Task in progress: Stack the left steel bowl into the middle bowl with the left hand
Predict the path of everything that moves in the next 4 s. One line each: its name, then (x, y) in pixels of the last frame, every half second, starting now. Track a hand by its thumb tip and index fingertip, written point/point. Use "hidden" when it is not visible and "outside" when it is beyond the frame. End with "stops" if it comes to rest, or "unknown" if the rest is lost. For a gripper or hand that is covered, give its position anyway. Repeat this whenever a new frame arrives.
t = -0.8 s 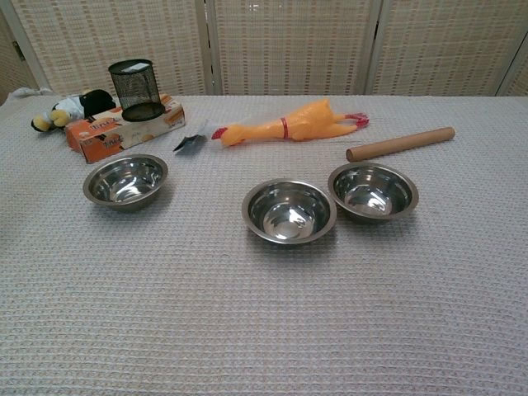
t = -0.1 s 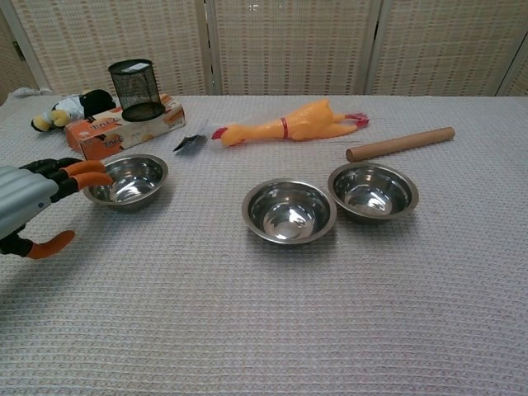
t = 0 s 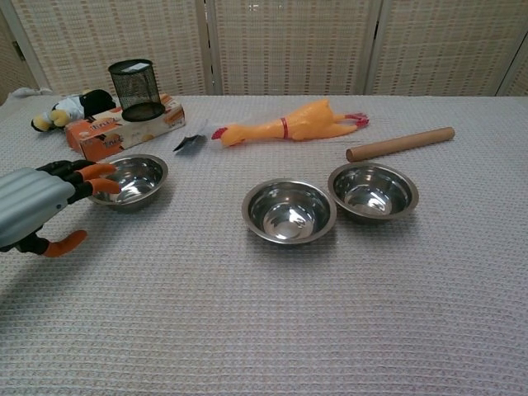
steel bowl: (126, 181) (140, 160) (171, 148) (257, 176) (288, 206) (290, 213) stops
steel bowl: (373, 193) (373, 193) (373, 193) (373, 193) (373, 193) (373, 193) (373, 193) (361, 181) (327, 144)
left robot hand: (85, 233)/(119, 190) (110, 199)/(128, 175) (148, 176)/(152, 168) (222, 205)/(234, 187) (212, 222)/(257, 157) (113, 200)/(158, 127) outside outside outside
right robot hand: outside outside outside outside outside outside (432, 225)/(414, 197) (377, 211)/(375, 201) (342, 184)/(341, 174)

